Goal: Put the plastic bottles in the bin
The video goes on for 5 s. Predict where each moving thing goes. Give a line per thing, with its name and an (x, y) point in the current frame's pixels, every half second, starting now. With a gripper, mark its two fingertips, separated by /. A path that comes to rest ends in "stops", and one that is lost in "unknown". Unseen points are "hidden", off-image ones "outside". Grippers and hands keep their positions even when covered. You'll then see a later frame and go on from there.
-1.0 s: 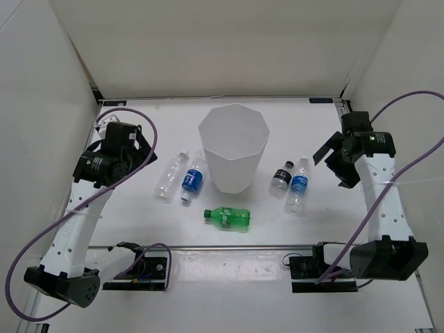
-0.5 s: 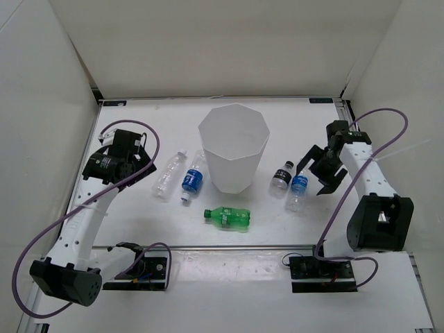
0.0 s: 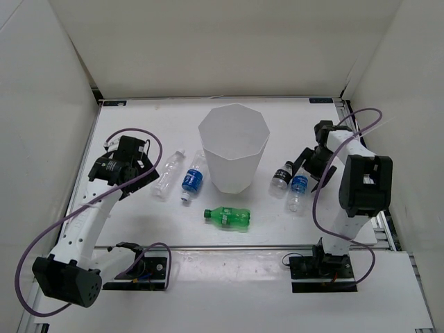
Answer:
clear bottle with light blue label: (298, 185) (304, 185) (284, 96) (233, 141) (237, 154) (237, 154) (237, 154) (237, 154) (236, 153) (233, 151) (233, 151)
clear unlabelled bottle: (168, 176) (167, 176) (167, 176) (166, 176) (168, 173) hidden (168, 87) (235, 84) (236, 142) (246, 146) (246, 146)
small bottle with black label: (282, 179) (282, 179) (282, 179) (282, 179) (282, 179) (282, 179) (282, 179) (282, 179) (282, 179) (290, 174) (263, 108)
robot's left gripper: (129, 192)/(152, 179) (131, 193)/(153, 180) (129, 202)/(150, 187) (137, 187)/(157, 172) (154, 172)/(175, 168) (159, 171)/(174, 168) (146, 79)/(162, 73) (224, 98)/(241, 98) (204, 94)/(231, 97) (148, 139)/(172, 131) (151, 171)/(171, 160)
robot's right gripper: (294, 178)/(312, 191) (301, 176)/(312, 184) (273, 94)/(286, 101) (237, 118)/(261, 124) (240, 138)/(260, 142) (251, 150)/(271, 153) (283, 160)/(305, 172) (283, 161)/(302, 176) (276, 174)/(295, 187) (281, 178)/(294, 186) (261, 96)/(276, 100)

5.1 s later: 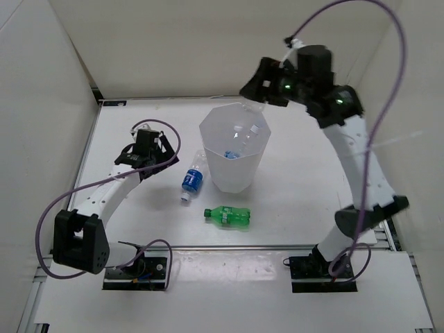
small bottle with black label: (258, 94) (225, 156) (224, 157) (224, 157) (225, 158) (225, 158) hidden hidden hidden hidden hidden
clear bottle with dark blue label: (194, 177) (194, 177) (189, 159) (185, 129) (200, 80) (229, 128) (223, 146) stops
green bottle: (228, 216) (228, 216) (228, 216) (228, 216) (228, 216) (228, 216) (228, 216) (227, 217) (224, 217) (202, 192) (216, 140)
robot's left gripper: (156, 170)/(175, 160) (182, 167)/(200, 161) (189, 177)/(204, 171) (176, 122)/(193, 119) (211, 70)/(231, 72) (204, 84)/(231, 87) (133, 128)/(160, 122) (123, 154)/(149, 147) (125, 163)/(151, 158) (121, 172)/(146, 164) (120, 177)/(144, 167)
robot's right gripper: (241, 92)/(260, 97) (249, 120)/(275, 123) (266, 134)/(291, 137) (278, 143)/(304, 148) (277, 155)/(301, 162) (273, 172)/(294, 170) (248, 211)/(259, 188) (234, 220)/(240, 196) (229, 227)/(233, 212) (208, 204)/(214, 189) (219, 138)/(231, 128)

